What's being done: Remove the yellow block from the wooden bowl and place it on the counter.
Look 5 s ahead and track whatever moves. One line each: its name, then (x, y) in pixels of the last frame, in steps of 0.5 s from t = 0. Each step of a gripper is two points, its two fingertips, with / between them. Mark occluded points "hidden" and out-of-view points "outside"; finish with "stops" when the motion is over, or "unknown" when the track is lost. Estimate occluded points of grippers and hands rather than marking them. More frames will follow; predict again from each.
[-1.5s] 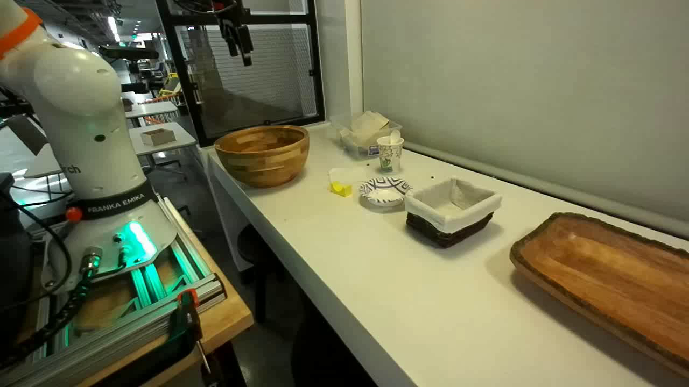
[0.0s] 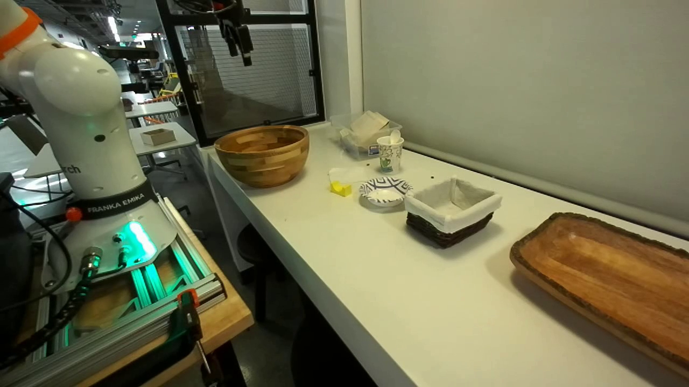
gripper: (249, 65)/(236, 56) (249, 65)/(236, 56) (248, 66)/(229, 59) (256, 83)/(231, 81) (263, 102)/(235, 103) (266, 99)/(239, 102) (269, 114)/(243, 119) (274, 136)/(248, 141) (275, 148)/(249, 152) (277, 151)/(251, 156) (279, 159)/(255, 164)

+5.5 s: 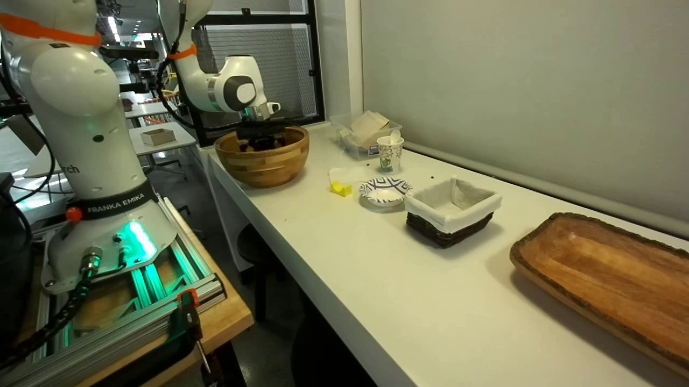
yellow block: hidden hidden hidden hidden hidden (296, 125) (319, 140) (333, 160) (333, 179) (336, 186) (337, 187)
gripper: (279, 165)/(259, 169) (279, 171)/(266, 174) (279, 169)/(270, 172) (284, 153)/(275, 154) (289, 132)/(280, 131) (299, 127)/(291, 127) (325, 137)/(318, 137) (333, 166)/(326, 164) (332, 184)/(325, 182) (341, 184)/(331, 181) (345, 176)/(327, 171)

